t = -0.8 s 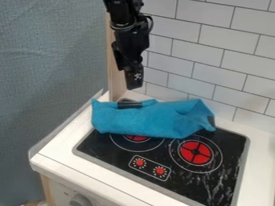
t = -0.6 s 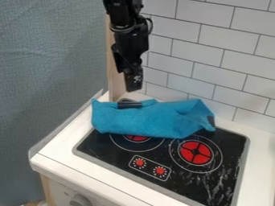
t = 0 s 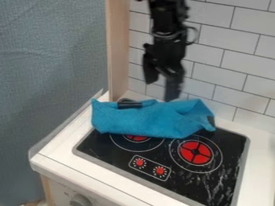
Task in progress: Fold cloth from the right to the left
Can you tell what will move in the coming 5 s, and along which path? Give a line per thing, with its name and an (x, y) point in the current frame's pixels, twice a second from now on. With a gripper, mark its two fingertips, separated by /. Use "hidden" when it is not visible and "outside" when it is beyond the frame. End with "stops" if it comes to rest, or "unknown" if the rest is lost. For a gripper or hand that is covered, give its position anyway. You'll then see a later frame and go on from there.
blue cloth: (152, 119) (152, 119) (152, 119) (152, 119) (151, 119) (150, 120) (150, 120) (151, 120) (146, 119) (139, 117) (126, 115)
black robot gripper: (151, 82)/(171, 100) (198, 95)/(223, 114) (209, 112)/(235, 130) (206, 118)/(231, 136) (204, 122)/(222, 135) (203, 127)/(212, 134) (205, 130)/(208, 132) (206, 122)/(210, 125) (184, 104)/(188, 106) (151, 98)/(155, 100) (121, 103)/(125, 104)

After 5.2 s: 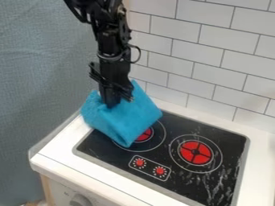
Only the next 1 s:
black robot gripper: (109, 105)/(113, 107) (106, 109)/(118, 116) (104, 107)/(122, 121)

